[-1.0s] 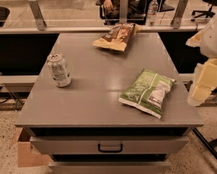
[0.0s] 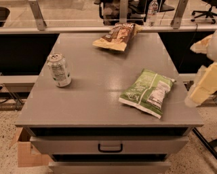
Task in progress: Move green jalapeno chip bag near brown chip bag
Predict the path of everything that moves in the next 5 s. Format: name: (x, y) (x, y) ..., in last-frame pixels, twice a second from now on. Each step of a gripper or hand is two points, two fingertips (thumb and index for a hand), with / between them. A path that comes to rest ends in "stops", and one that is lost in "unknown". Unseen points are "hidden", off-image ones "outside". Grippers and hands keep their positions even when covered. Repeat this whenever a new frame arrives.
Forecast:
green jalapeno chip bag: (148, 92) (148, 92) (148, 92) (148, 92) (148, 92) (148, 92) (146, 89) (144, 84) (142, 79) (143, 67) (140, 55)
robot gripper: (188, 104)/(191, 48) (182, 122)/(189, 74) (182, 122)/(191, 74) (175, 123)/(186, 77) (161, 128)/(176, 83) (151, 126)/(174, 84) (150, 116)/(170, 84) (152, 102)/(166, 83) (155, 87)/(161, 83) (156, 74)/(161, 70) (153, 61)/(158, 57)
human hand: outside outside outside (111, 2)/(110, 4) (112, 2)/(110, 5) (110, 1)/(108, 3) (110, 2)/(108, 4) (111, 4)/(108, 6) (112, 5)/(108, 8) (113, 4)/(109, 7) (112, 1)/(109, 3)

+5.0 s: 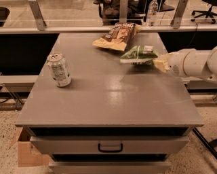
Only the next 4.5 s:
green jalapeno chip bag: (140, 55) (136, 52) (133, 48) (131, 45) (127, 42) (126, 41) (125, 40) (125, 42) stops
brown chip bag: (118, 37) (118, 37) (117, 36) (116, 36) (114, 34) (113, 33) stops
robot gripper: (153, 61)/(158, 57) (148, 56)/(153, 52) (145, 51)/(149, 48) (142, 46)/(146, 43) (137, 43)/(142, 40) (135, 44)/(140, 41) (135, 44)/(140, 40) (131, 48)/(159, 32) (139, 46)/(181, 24) (154, 43)/(203, 20)
human hand: (112, 1)/(109, 3) (113, 3)/(109, 5) (113, 3)/(109, 6) (113, 3)/(109, 6) (113, 3)/(108, 7) (112, 4)/(107, 8) (112, 5)/(107, 9) stops

